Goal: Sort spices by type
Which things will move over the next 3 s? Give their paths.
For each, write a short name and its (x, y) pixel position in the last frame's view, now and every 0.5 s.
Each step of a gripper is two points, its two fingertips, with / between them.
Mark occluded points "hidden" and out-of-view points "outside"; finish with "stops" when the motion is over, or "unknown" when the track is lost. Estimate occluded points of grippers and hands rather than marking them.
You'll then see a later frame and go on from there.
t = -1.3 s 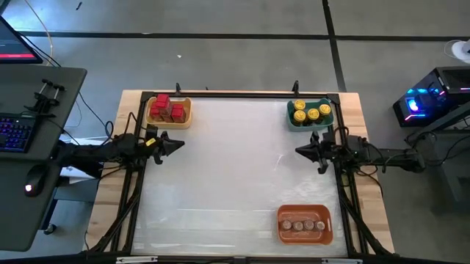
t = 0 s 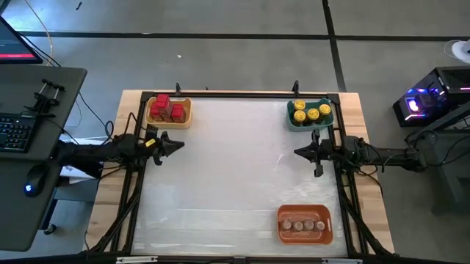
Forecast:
robot's left gripper: (185, 144)/(185, 144) (184, 161)/(184, 161) stops

